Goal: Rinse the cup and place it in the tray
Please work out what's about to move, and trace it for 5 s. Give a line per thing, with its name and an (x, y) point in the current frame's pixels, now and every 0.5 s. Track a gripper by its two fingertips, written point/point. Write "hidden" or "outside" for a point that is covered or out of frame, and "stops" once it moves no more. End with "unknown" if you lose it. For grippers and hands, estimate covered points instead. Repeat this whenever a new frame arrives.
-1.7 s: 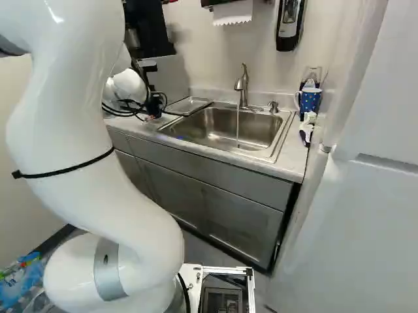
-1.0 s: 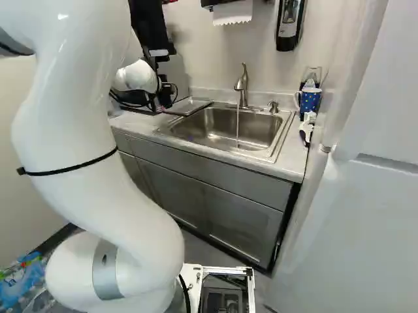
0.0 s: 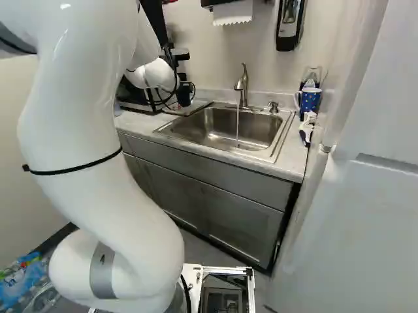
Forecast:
tall black cup: (183, 90) (191, 90) (200, 90) (210, 93) (215, 101) (216, 107) (219, 111) (224, 113) (230, 114) (236, 115) (238, 115)
black robot gripper: (176, 90)/(191, 91) (184, 90)/(200, 90) (193, 90)/(209, 91) (202, 93)/(218, 94) (208, 100)/(224, 102) (209, 107)/(224, 108) (211, 111)/(226, 112) (217, 112)/(232, 114) (223, 114)/(238, 115) (229, 114)/(244, 115) (230, 114)/(245, 115)

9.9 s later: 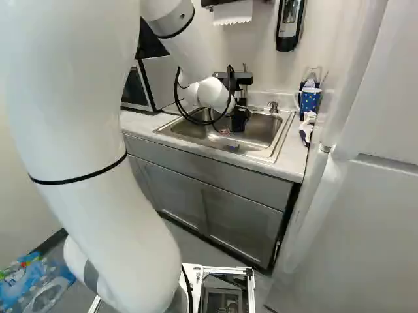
tall black cup: (239, 115) (239, 115) (239, 115) (239, 115) (239, 115) (239, 115) (239, 115) (236, 115) (229, 114) (221, 111) (217, 104)
black robot gripper: (232, 114)/(247, 115) (232, 114)/(247, 115) (232, 114)/(247, 115) (232, 114)/(247, 115) (232, 114)/(247, 115) (232, 114)/(247, 115) (232, 114)/(247, 115) (229, 114)/(244, 115) (222, 114)/(237, 115) (214, 110)/(229, 111) (209, 103)/(225, 104)

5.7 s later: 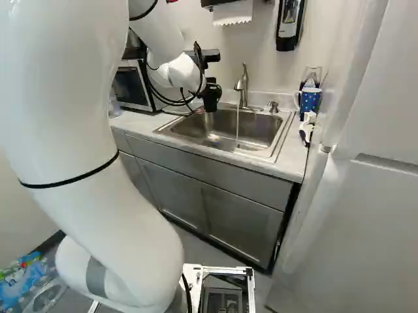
tall black cup: (210, 95) (209, 90) (209, 85) (209, 85) (209, 85) (210, 84) (210, 84) (210, 83) stops
black robot gripper: (202, 94)/(218, 95) (202, 89)/(218, 89) (202, 84)/(217, 85) (202, 83)/(217, 86) (203, 81)/(217, 88) (205, 79)/(216, 90) (207, 77)/(214, 90) (210, 76)/(213, 91) (212, 75)/(210, 90) (214, 76)/(208, 89) (216, 76)/(206, 88)

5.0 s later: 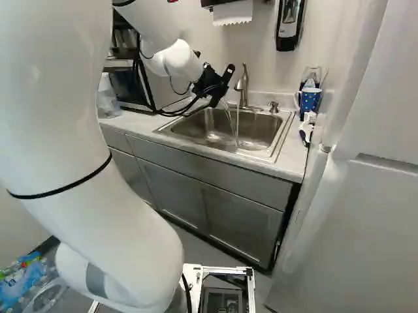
black robot gripper: (216, 76)/(206, 88) (215, 75)/(207, 89) (213, 75)/(210, 90) (210, 76)/(212, 91) (208, 77)/(214, 91) (206, 78)/(215, 90) (204, 80)/(216, 89) (203, 82)/(217, 87) (202, 84)/(217, 85) (200, 84)/(216, 84) (195, 83)/(211, 84)

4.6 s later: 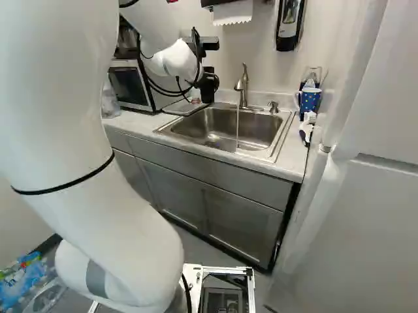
tall black cup: (207, 85) (201, 84) (194, 83) (188, 84) (186, 88) (186, 92) (185, 96) stops
black robot gripper: (200, 83)/(216, 84) (194, 83)/(210, 84) (187, 82)/(203, 83) (181, 83)/(196, 84) (179, 87)/(195, 88) (179, 92)/(194, 92) (178, 94)/(194, 95) (176, 91)/(197, 92) (174, 86)/(199, 87) (173, 80)/(198, 81) (173, 72)/(199, 74)

